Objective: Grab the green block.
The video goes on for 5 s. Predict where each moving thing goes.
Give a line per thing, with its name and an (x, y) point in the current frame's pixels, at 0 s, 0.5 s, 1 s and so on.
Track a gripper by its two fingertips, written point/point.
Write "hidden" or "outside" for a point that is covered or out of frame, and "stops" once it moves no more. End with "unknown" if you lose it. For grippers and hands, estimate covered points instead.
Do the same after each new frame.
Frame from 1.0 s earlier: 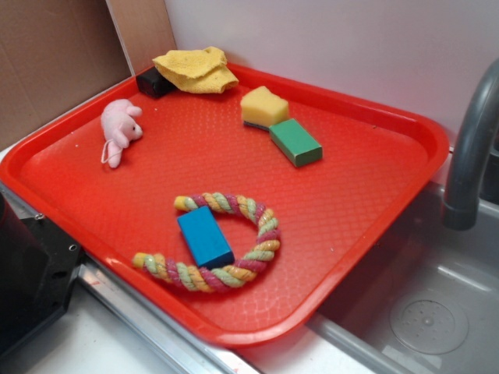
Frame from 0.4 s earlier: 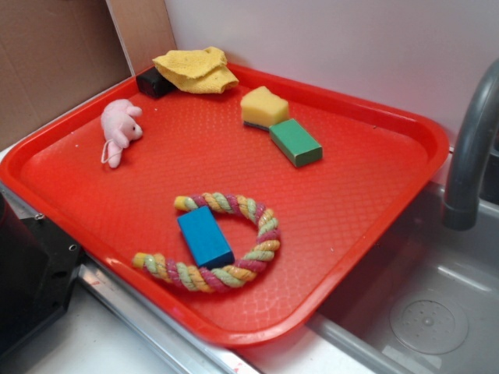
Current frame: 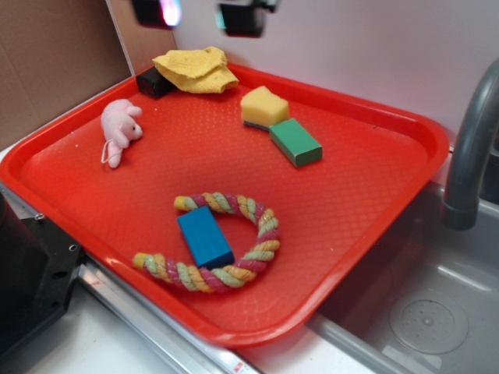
green block: (296, 142) (296, 142) (296, 142) (296, 142) (296, 143) (287, 147) (278, 151) (270, 155) (264, 149) (274, 141) (271, 97)
yellow sponge: (264, 108) (264, 108) (264, 108) (264, 108) (270, 108) (270, 107) (270, 107) (271, 106) (271, 105) (275, 105) (278, 104)
robot's right gripper: (164, 33)/(229, 38) (203, 63)/(267, 53) (203, 61)/(267, 49) (226, 104)/(287, 98) (288, 129)/(347, 124) (279, 137)/(339, 133) (242, 120)/(304, 111) (231, 139)/(293, 126) (232, 164)/(291, 152) (251, 159)/(296, 155) (258, 101)/(297, 111)

